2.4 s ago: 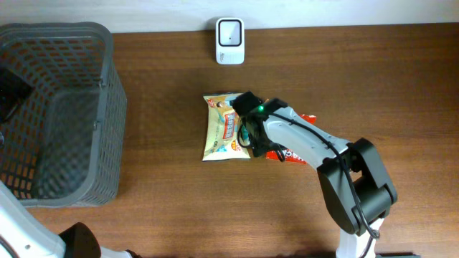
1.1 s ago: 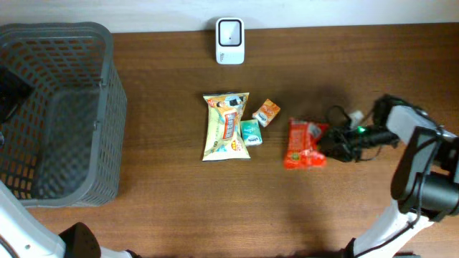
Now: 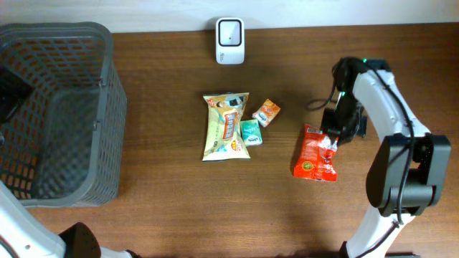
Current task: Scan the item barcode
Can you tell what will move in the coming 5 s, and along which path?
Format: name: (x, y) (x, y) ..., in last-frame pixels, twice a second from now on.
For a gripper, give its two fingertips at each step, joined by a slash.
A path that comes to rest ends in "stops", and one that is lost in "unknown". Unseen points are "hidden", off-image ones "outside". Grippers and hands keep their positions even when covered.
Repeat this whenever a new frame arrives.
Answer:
red candy packet: (317, 153) (315, 154) (316, 155) (317, 156) (318, 158) (325, 148) (331, 138) (308, 133) (303, 131) (294, 112) (239, 33)
robot's right gripper: (333, 144)/(336, 144) (320, 161)/(320, 161) (318, 142)/(323, 144) (304, 136)/(314, 138) (308, 142)/(343, 146) (316, 153)/(339, 168) (329, 139)/(329, 139) (308, 125)/(308, 125) (296, 127)/(326, 127) (296, 135)/(299, 135) (245, 23)/(246, 23)

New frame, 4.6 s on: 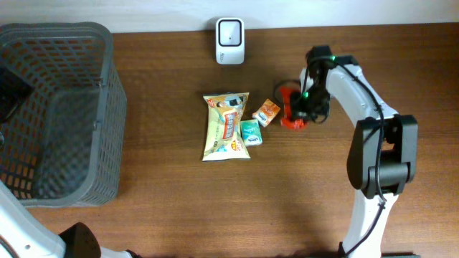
red candy packet: (292, 108) (226, 14) (232, 17) (289, 33) (353, 50) (428, 99) (454, 118) stops
orange tissue pack: (266, 113) (266, 113) (266, 113) (266, 113) (266, 113) (266, 113) (266, 113) (266, 113) (288, 126) (293, 129) (293, 130)
robot's right gripper: (294, 115)/(296, 115) (224, 22)/(225, 22) (224, 23)/(225, 26) (205, 38)/(206, 40) (323, 41)/(323, 41) (451, 97)/outside (364, 68)/(376, 85) (256, 108)/(276, 110) (292, 128)/(309, 127) (279, 119)/(298, 117) (278, 133)/(295, 129)

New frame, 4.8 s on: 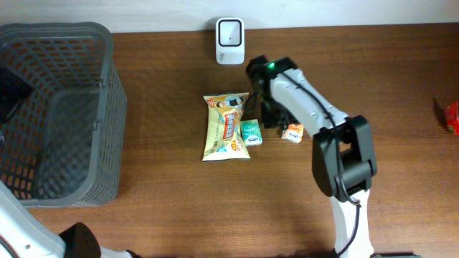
orange tissue pack: (293, 130) (293, 130) (294, 131) (274, 117) (282, 122) (292, 129) (261, 123) (229, 98) (238, 62) hidden hidden
robot's right gripper: (278, 127)/(296, 124) (285, 131)/(291, 130) (280, 131)/(293, 130) (271, 108)/(271, 108) (329, 133)/(333, 139) (289, 124)/(304, 131) (269, 116)/(269, 116) (225, 98)/(225, 97) (226, 73)/(226, 73) (255, 11)/(256, 10) (226, 35)/(226, 35)

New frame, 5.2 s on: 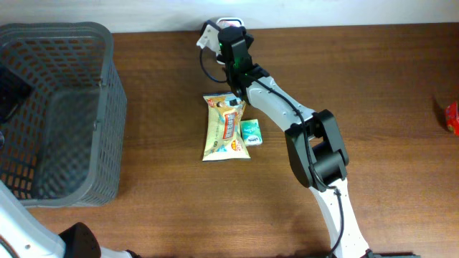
orange tissue pack: hidden (427, 95) (430, 108) stops
teal tissue pack: (251, 133) (251, 133) (251, 133) (251, 133) (251, 133) (251, 133) (251, 133) (251, 133) (253, 111) (263, 117) (270, 125)
yellow snack bag: (226, 127) (226, 127) (226, 127) (226, 127) (226, 127) (199, 136) stops
robot's right gripper: (233, 29)/(233, 29) (378, 56)/(379, 56) (435, 96)/(452, 111) (297, 91)/(320, 102) (223, 127)/(241, 124) (222, 127)/(240, 127) (239, 130)/(251, 126) (243, 134)/(250, 132) (250, 107)/(250, 107) (304, 130)/(311, 137) (273, 128)/(285, 131)

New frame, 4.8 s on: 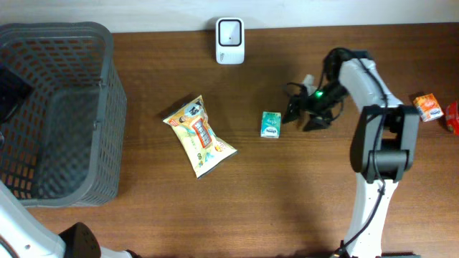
teal tissue pack: (270, 125) (270, 125) (248, 115) (237, 103) (242, 72) (243, 42) (235, 20) (306, 49) (417, 92) (407, 107) (405, 110)
robot's right gripper: (283, 124)/(298, 129) (271, 125)/(280, 128) (252, 115)/(252, 115) (239, 103)/(239, 103) (243, 98)/(244, 98) (244, 12)/(244, 12) (234, 20)/(234, 20) (346, 24)/(346, 24) (423, 90)/(424, 90) (408, 102)/(439, 117) (307, 78)/(327, 87)

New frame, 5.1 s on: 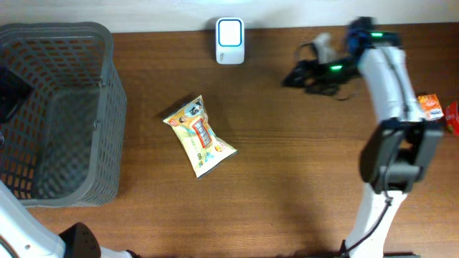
yellow snack bag: (199, 136) (199, 136) (203, 136) (206, 136) (206, 136) (206, 136) (206, 136) (206, 136) (204, 136) (217, 132) (275, 119)
robot's left gripper: outside/(26, 85) outside/(26, 85) outside/(26, 85) outside/(26, 85) outside/(26, 85) outside/(26, 85) (101, 86)/(133, 74) (179, 114)/(215, 117) (197, 140)/(220, 142) (228, 145)/(228, 145) (277, 123)/(277, 123)
robot's right gripper: (275, 88)/(296, 92) (200, 138)/(223, 129) (204, 139)/(205, 139) (218, 140)/(218, 140) (294, 87)/(329, 100) (373, 88)/(404, 111) stops

